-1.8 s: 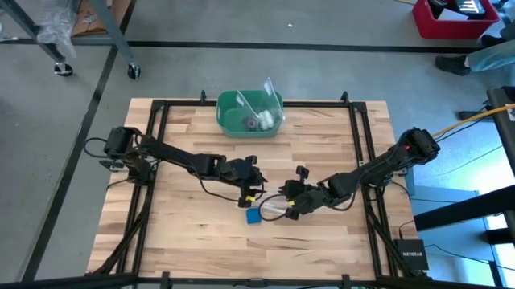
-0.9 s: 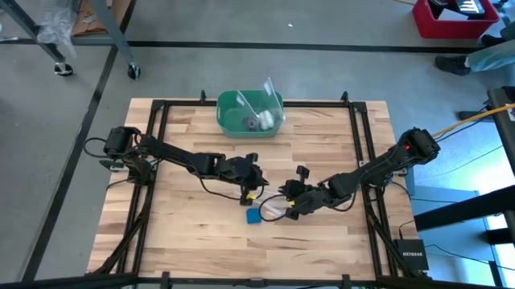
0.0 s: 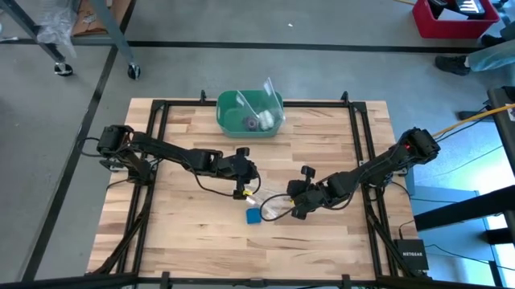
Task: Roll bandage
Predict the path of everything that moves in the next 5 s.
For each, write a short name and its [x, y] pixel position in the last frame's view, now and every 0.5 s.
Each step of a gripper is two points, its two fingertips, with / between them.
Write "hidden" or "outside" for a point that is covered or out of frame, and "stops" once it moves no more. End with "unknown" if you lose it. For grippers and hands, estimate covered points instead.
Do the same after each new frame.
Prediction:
clear plastic zip bag: [270, 201] [273, 200] [274, 190] [269, 187] [263, 189] [257, 191] stops
robot's left gripper: [258, 176]/[258, 176] [259, 174]/[258, 181] [270, 154]/[269, 164] [257, 167]/[257, 176] [261, 186]/[260, 195] [264, 186]/[263, 195] stops
robot's right gripper: [289, 192]/[290, 190] [286, 180]/[287, 178] [284, 160]/[284, 158] [280, 187]/[280, 185] [278, 194]/[278, 192] stops

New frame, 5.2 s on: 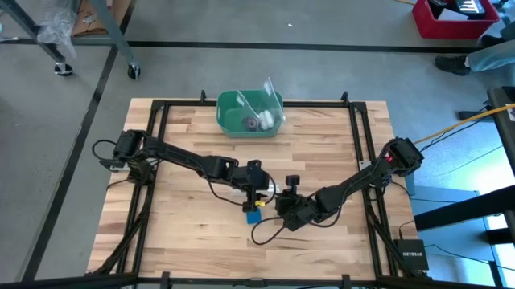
robot's left gripper: [267, 187]/[266, 196] [267, 184]/[266, 192] [267, 186]/[266, 194] [269, 186]/[268, 195] [267, 187]/[266, 195] [267, 187]/[266, 196] [266, 187]/[265, 196] [265, 184]/[263, 192] [258, 188]/[256, 197] [250, 188]/[250, 189] [257, 188]/[256, 188]
robot's right gripper: [276, 196]/[276, 194] [276, 196]/[276, 194] [276, 196]/[276, 194] [276, 196]/[276, 194] [276, 196]/[276, 194] [276, 196]/[276, 194] [276, 196]/[276, 194] [275, 196]/[275, 194] [274, 196]/[275, 194] [270, 192]/[271, 189] [294, 194]/[297, 183]

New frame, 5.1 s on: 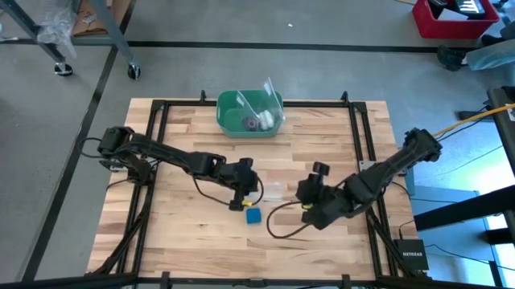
clear plastic zip bag: [264, 193] [269, 202] [270, 204] [269, 204] [268, 204] [268, 203] [268, 202] [268, 201] stops
robot's left gripper: [257, 190]/[257, 191] [257, 198]/[257, 198] [257, 198]/[257, 198] [264, 193]/[262, 201] [276, 191]/[275, 199] [275, 191]/[274, 197] [275, 193]/[274, 196] [275, 193]/[275, 195] [269, 194]/[269, 195] [242, 189]/[241, 191] [233, 187]/[233, 190]
robot's right gripper: [296, 194]/[299, 182] [279, 204]/[281, 194] [279, 199]/[279, 199] stops

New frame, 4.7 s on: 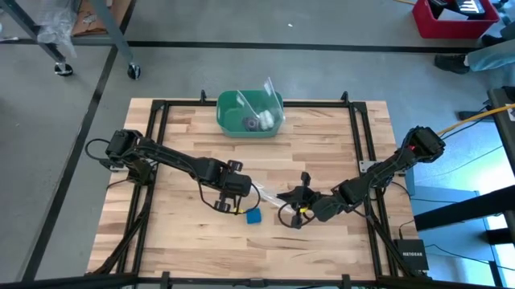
clear plastic zip bag: [268, 195] [266, 198] [267, 200] [268, 201] [268, 201] [268, 201] [267, 201] [264, 198] [258, 193] [255, 193] [249, 193]
robot's left gripper: [235, 188]/[235, 190] [230, 184]/[229, 190] [256, 181]/[254, 190] [260, 182]/[258, 190] [261, 182]/[260, 191] [261, 180]/[259, 188] [257, 184]/[255, 192] [252, 185]/[252, 186] stops
robot's right gripper: [278, 197]/[278, 197] [278, 198]/[278, 198] [278, 196]/[278, 196] [278, 196]/[278, 196] [278, 196]/[278, 196] [278, 196]/[278, 196] [278, 196]/[278, 196] [278, 197]/[279, 192] [258, 202]/[258, 193] [257, 193]/[257, 185] [256, 193]/[256, 186]

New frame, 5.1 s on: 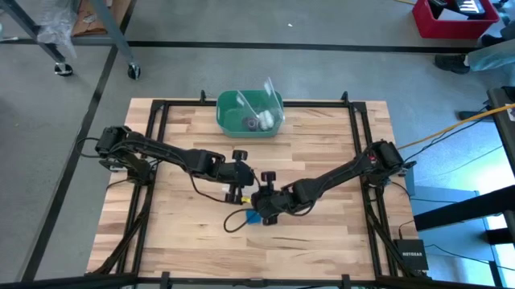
blue bandage roll: [253, 216] [253, 216] [253, 216] [253, 216] [253, 216] [253, 216] [253, 216] [253, 216] [251, 215] [253, 213] [257, 187]
clear plastic zip bag: [248, 193] [256, 182] stops
robot's left gripper: [251, 179]/[251, 179] [254, 156]/[254, 156] [247, 172]/[247, 172] [260, 174]/[260, 174] [258, 173]/[258, 173] [255, 174]/[255, 175] stops
robot's right gripper: [256, 198]/[256, 193] [258, 192]/[258, 191] [263, 189]/[263, 189] [255, 189]/[255, 189] [259, 193]/[259, 193] [257, 198]/[259, 191] [255, 217]/[255, 202] [255, 223]/[255, 208] [254, 220]/[254, 208] [255, 217]/[256, 208] [260, 191]/[263, 183]

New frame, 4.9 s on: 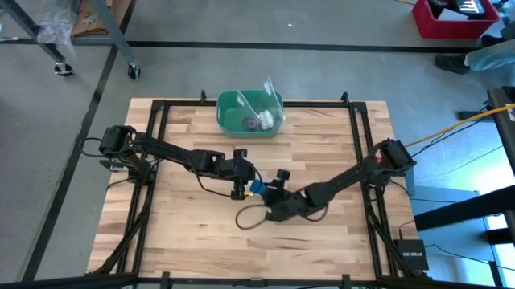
blue bandage roll: [257, 187] [256, 186] [256, 185] [257, 181] [254, 189] [237, 214] [233, 197] [239, 188] [245, 179] [252, 189] [256, 196]
clear plastic zip bag: [259, 183] [259, 177] [260, 178] [259, 173] [257, 184] [237, 210] [237, 197] [239, 188] [242, 180] [250, 188] [256, 193]
robot's left gripper: [254, 176]/[254, 177] [254, 182]/[254, 183] [253, 181]/[253, 181] [253, 183]/[253, 183] [251, 183]/[251, 183] [235, 202]/[235, 203] [231, 187]/[231, 187] [234, 181]/[234, 181] [234, 172]/[234, 173] [231, 173]/[231, 173] [217, 170]/[215, 177]
robot's right gripper: [261, 193]/[263, 184] [258, 189]/[264, 177] [260, 192]/[268, 181] [261, 184]/[270, 175] [264, 212]/[267, 198] [273, 217]/[276, 202] [261, 217]/[263, 201] [249, 202]/[252, 191] [258, 183]/[258, 183] [262, 186]/[262, 186] [265, 193]/[265, 193]

